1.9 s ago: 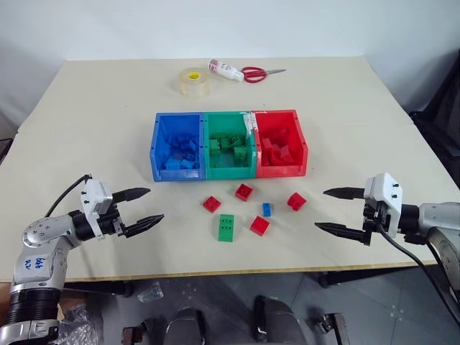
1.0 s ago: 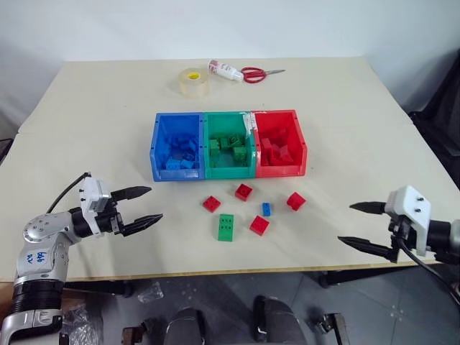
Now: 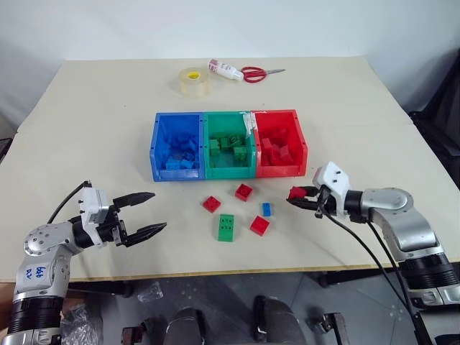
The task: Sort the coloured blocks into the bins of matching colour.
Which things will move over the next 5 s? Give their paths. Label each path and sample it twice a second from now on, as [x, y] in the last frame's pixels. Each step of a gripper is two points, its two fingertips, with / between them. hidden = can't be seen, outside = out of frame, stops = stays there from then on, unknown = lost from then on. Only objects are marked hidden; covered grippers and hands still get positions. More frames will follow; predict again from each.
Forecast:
red block: [297, 194] [281, 135] [277, 141] stops
red block: [259, 226] [259, 226] [259, 226] [259, 226] [259, 226] [258, 225] [272, 151] [274, 137] stops
right gripper: [293, 188]/[286, 200] [283, 116]/[273, 131] [290, 139]/[275, 169] [301, 184]/[294, 219] [268, 206]/[266, 239] [249, 214]/[249, 235] [270, 136]/[261, 155] [286, 148]/[277, 176] [318, 186]/[310, 219] [295, 197]/[287, 227] [265, 201]/[261, 219]

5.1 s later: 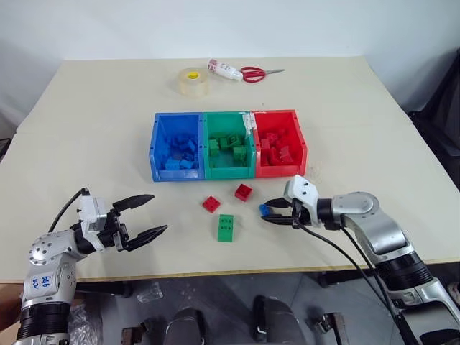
small blue block: [265, 210] [218, 149] [41, 58] hidden hidden hidden hidden hidden hidden hidden hidden
red block: [244, 192] [241, 192] [238, 193] [238, 193] [239, 193] [240, 193] [242, 193] [242, 193] [243, 191] [259, 157] [274, 143]
left gripper: [155, 196]/[168, 226] [156, 190]/[169, 220] [160, 188]/[173, 217] [163, 186]/[175, 215] [164, 186]/[176, 215] [163, 187]/[175, 216] [163, 188]/[174, 217] [164, 191]/[175, 221] [160, 194]/[173, 224] [163, 188]/[176, 217] [166, 187]/[178, 217]
right gripper: [264, 203]/[261, 217] [218, 141]/[214, 159] [181, 114]/[168, 142] [218, 126]/[206, 156] [245, 144]/[234, 175] [271, 168]/[261, 199] [297, 191]/[289, 222] [254, 181]/[242, 207] [239, 183]/[231, 198] [255, 147]/[247, 162] [271, 131]/[257, 154]

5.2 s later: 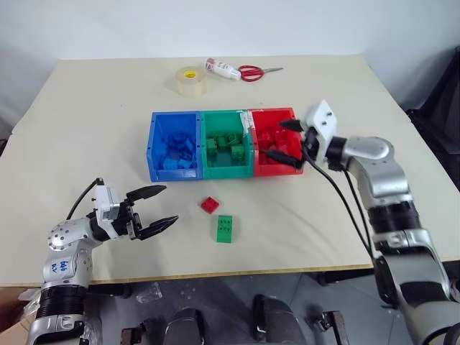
left gripper: [167, 187]/[179, 216] [169, 187]/[179, 216] [169, 187]/[179, 217] [167, 193]/[178, 223] [165, 194]/[177, 224] [165, 193]/[178, 223] [167, 191]/[179, 221] [175, 200]/[186, 233] [187, 212]/[196, 248] [207, 213]/[224, 246] [213, 210]/[234, 238]
right gripper: [279, 124]/[262, 151] [305, 183]/[297, 215] [276, 197]/[273, 230] [223, 209]/[223, 240] [218, 202]/[217, 228] [225, 198]/[225, 226] [235, 201]/[239, 235] [232, 208]/[243, 241] [232, 208]/[246, 239] [279, 200]/[289, 234] [289, 195]/[297, 229]

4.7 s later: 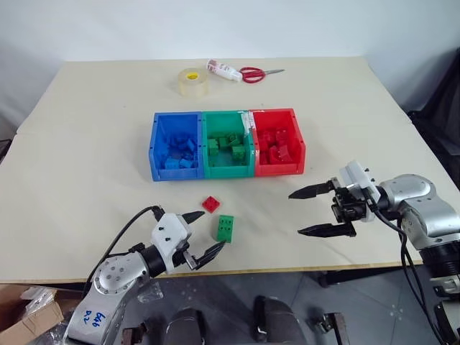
red block: [275, 144] [277, 144] [279, 144] [279, 144] [281, 144] stops
red block: [270, 137] [272, 138] [274, 138] [274, 138] [276, 138] stops
red block: [282, 136] [285, 137] [287, 137] [287, 137] [288, 137] stops
long green block: [226, 229] [228, 228] [229, 231] [229, 221] [241, 211] [252, 152] [239, 145] stops
red block: [211, 204] [213, 203] [215, 203] [215, 203] [219, 203] [220, 203] [219, 203] [217, 203] [216, 203] [218, 203] [233, 187]
left gripper: [206, 212]/[226, 241] [216, 209]/[238, 236] [221, 211]/[247, 241] [219, 217]/[234, 232] [228, 209]/[240, 221] [238, 149]/[252, 162] [214, 154]/[229, 174] [178, 200]/[186, 231] [194, 189]/[202, 220] [222, 192]/[228, 215] [239, 178]/[243, 195]
right gripper: [288, 197]/[298, 231] [289, 193]/[297, 227] [288, 201]/[296, 236] [286, 198]/[293, 233] [286, 195]/[292, 230] [301, 174]/[298, 207] [308, 169]/[303, 202] [309, 171]/[308, 204] [307, 171]/[307, 204] [310, 178]/[309, 211] [319, 178]/[314, 211]

